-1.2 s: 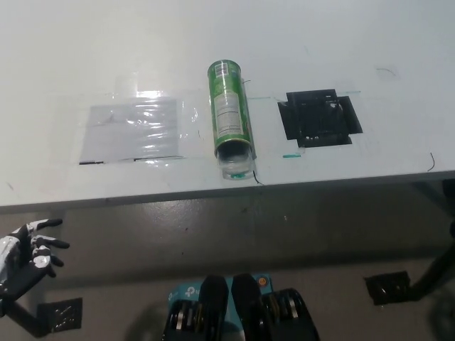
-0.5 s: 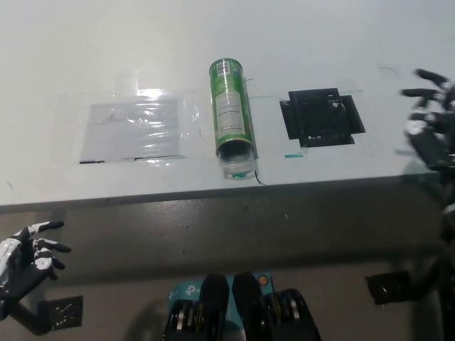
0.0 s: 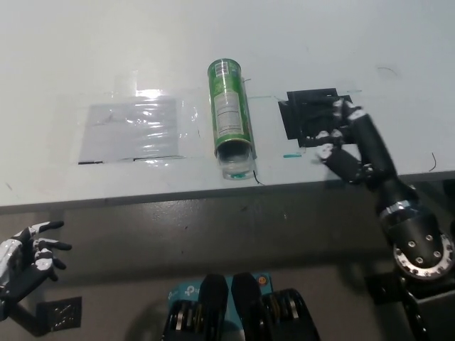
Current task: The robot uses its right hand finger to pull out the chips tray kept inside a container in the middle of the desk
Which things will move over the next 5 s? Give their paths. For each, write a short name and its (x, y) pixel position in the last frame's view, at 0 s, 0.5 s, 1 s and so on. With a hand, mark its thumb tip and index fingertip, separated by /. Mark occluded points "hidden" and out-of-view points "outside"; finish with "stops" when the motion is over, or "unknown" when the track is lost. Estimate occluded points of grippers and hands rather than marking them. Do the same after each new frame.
clear plastic chips tray: (232, 130) (232, 130) (232, 130) (233, 131) (233, 135) (232, 142) (233, 158) (224, 225) (208, 288) hidden hidden
left robot hand: (53, 254)/(64, 223) (53, 254)/(67, 225) (54, 253)/(67, 224) (51, 250)/(66, 221) (48, 244)/(63, 215) (47, 244)/(61, 216) (46, 243)/(61, 216) (44, 243)/(60, 216) (44, 247)/(59, 220) (43, 251)/(60, 225) (43, 255)/(59, 229)
right robot hand: (318, 133)/(306, 102) (276, 131)/(255, 120) (248, 147)/(225, 141) (245, 156)/(223, 152) (254, 170)/(231, 165) (254, 189)/(231, 181) (257, 213)/(234, 205) (263, 250)/(240, 241) (261, 250)/(242, 228) (283, 197)/(268, 159) (363, 191)/(353, 153)

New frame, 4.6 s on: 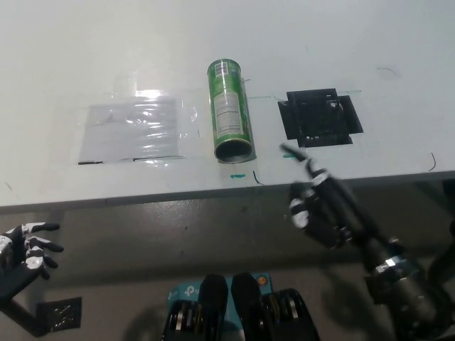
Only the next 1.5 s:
left robot hand: (43, 251)/(60, 227) (42, 256)/(58, 230) (42, 259)/(58, 233) (43, 263)/(58, 238)
right robot hand: (295, 183)/(280, 146) (380, 193)/(372, 155) (428, 212)/(420, 182) (447, 233)/(439, 209)

